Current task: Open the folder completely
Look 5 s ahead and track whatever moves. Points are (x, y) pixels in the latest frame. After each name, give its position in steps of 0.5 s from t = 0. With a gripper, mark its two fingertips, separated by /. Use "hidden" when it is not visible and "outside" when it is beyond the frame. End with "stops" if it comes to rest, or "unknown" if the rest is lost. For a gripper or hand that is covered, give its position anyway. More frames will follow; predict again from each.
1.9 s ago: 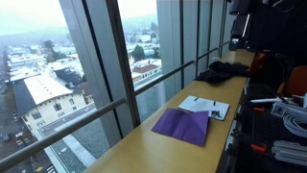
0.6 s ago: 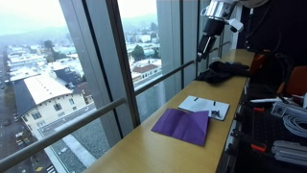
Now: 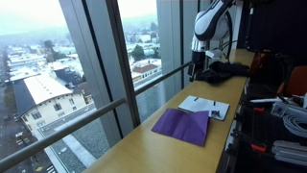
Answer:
gripper: (199, 79)/(192, 82) (203, 90)/(197, 94) (204, 101)/(198, 104) (200, 107)/(194, 111) (200, 111)/(194, 116) (199, 112)/(195, 117) (200, 111)/(197, 117) (201, 111)/(197, 117) (201, 111)/(197, 116) (203, 112)/(198, 117) (203, 113)/(199, 117)

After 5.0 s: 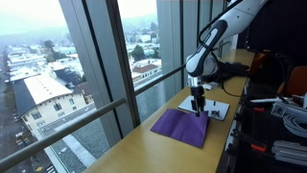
purple folder: (181, 126) (179, 125) (177, 124) (177, 119) (172, 110) (172, 111) (176, 114) (176, 117) (178, 126) (180, 136) (181, 140)
gripper: (203, 113)/(199, 117) (201, 115)/(200, 116) (196, 109)/(196, 109) (194, 99)/(194, 99) (187, 89)/(187, 89) (191, 92)/(191, 92) (197, 100)/(197, 100) (199, 108)/(199, 109) (203, 110)/(206, 119) (202, 106)/(208, 120) (194, 94)/(195, 104)

